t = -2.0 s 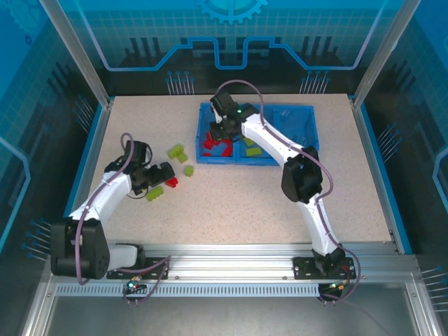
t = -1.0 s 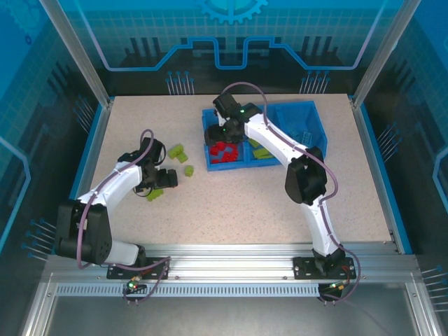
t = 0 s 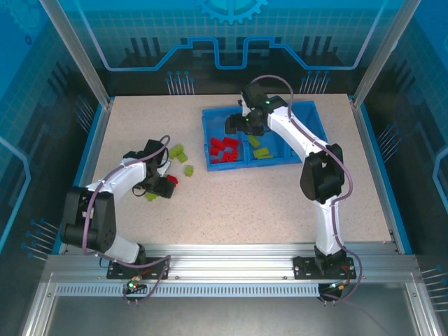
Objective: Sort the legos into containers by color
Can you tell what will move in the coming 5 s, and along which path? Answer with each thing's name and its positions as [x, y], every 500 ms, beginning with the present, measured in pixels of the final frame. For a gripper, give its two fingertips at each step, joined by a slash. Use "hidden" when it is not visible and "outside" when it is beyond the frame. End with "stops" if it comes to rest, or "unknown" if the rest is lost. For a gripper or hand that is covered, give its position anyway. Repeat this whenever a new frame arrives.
blue three-compartment bin: [264, 135] [264, 135] [264, 135] [264, 135] [264, 135] [264, 135] [264, 135] [264, 135] [265, 135] [270, 135] [283, 133]
long green lego brick: [155, 193] hidden hidden hidden hidden [260, 144] [258, 142] [258, 142] [258, 142] [264, 142] [278, 138]
robot's left gripper: [147, 187]/[166, 194] [150, 194]/[162, 199] [153, 191]/[158, 193] [192, 151]/[197, 152] [263, 138]/[267, 139] [255, 130]/[277, 131] [184, 148]/[207, 148] [184, 165]/[202, 166] [184, 173]/[195, 173] [196, 174]/[201, 174] [239, 139]/[244, 140]
robot's right gripper: [229, 131]/[247, 132] [238, 129]/[257, 131] [251, 133]/[270, 136] [290, 133]/[308, 139] [288, 149]/[306, 154] stops

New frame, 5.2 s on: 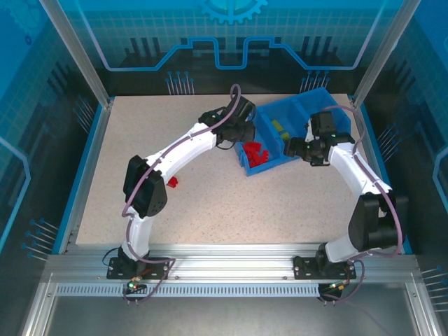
blue three-compartment bin: [289, 131] [288, 132] [274, 141] [267, 143] [262, 146] stops
long green lego brick: [284, 136] hidden hidden hidden [256, 153] stops
robot's left gripper: [245, 133]/[250, 133] [228, 136]/[233, 136] [210, 131]/[215, 130] [217, 129]/[222, 129] [264, 142]/[271, 143] [230, 139]/[254, 141] [164, 152]/[184, 150] [163, 154]/[179, 154] [167, 151]/[179, 151] [172, 151]/[175, 151] [182, 133]/[186, 133]
robot's right gripper: [288, 151]/[306, 157] [271, 147]/[280, 147] [249, 156]/[257, 156] [232, 154]/[252, 158] [291, 157]/[311, 165] [289, 162]/[309, 169] [280, 165]/[300, 170] [280, 164]/[300, 170] [281, 165]/[302, 170] stops

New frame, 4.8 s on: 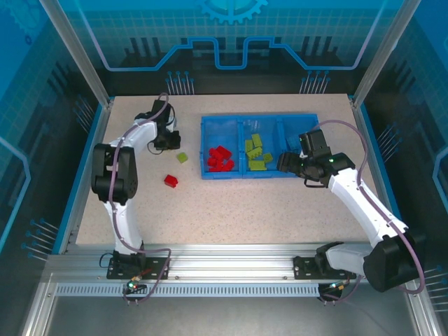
small green lego brick: [182, 158] [182, 158] [182, 158] [183, 158] [184, 156] hidden hidden [277, 163] stops
robot's left gripper: [173, 147]/[176, 147] [184, 130]/[192, 129] [174, 153]/[189, 146] [179, 161]/[190, 155] [181, 159]/[186, 156] [214, 129]/[221, 128] [254, 120]/[261, 120] [236, 140]/[260, 142] [154, 184]/[179, 177] [161, 192]/[179, 176] [166, 191]/[179, 177]

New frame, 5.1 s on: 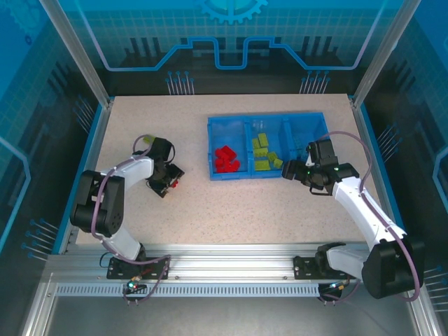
long green lego brick: [151, 140] [151, 140] hidden [151, 140] hidden [151, 140] hidden hidden hidden hidden [271, 146]
red lego brick: [171, 181] [170, 182] hidden [221, 148] stops
robot's left gripper: [167, 192]/[178, 179] [171, 186]/[176, 181] [214, 134]/[221, 132] [213, 143]/[235, 140] [147, 139]/[166, 125] [146, 149]/[161, 133] [149, 147]/[159, 136] [151, 146]/[153, 144] [203, 119]/[208, 117] [258, 136]/[264, 135] [253, 138]/[275, 136]
robot's right gripper: [287, 171]/[307, 178] [287, 171]/[307, 177] [287, 171]/[307, 178] [288, 172]/[307, 178] [287, 172]/[307, 178] [288, 172]/[308, 179] [288, 174]/[308, 181] [289, 171]/[309, 178] [290, 171]/[310, 178] [292, 173]/[312, 180] [295, 176]/[317, 182]

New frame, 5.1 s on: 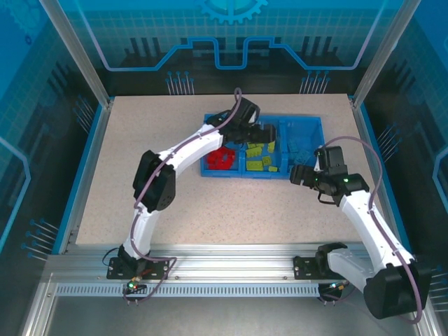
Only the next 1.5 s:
blue three-compartment bin: [263, 146] [263, 146] [258, 145] [254, 144]
long green lego brick: [271, 146] [267, 139] [262, 138] [259, 137]
robot's left gripper: [249, 138]/[271, 136] [176, 131]/[202, 133] [145, 158]/[169, 159] [146, 157]/[169, 157]
robot's right gripper: [296, 174]/[319, 179] [306, 173]/[331, 175] [292, 159]/[316, 158] [290, 157]/[314, 154]

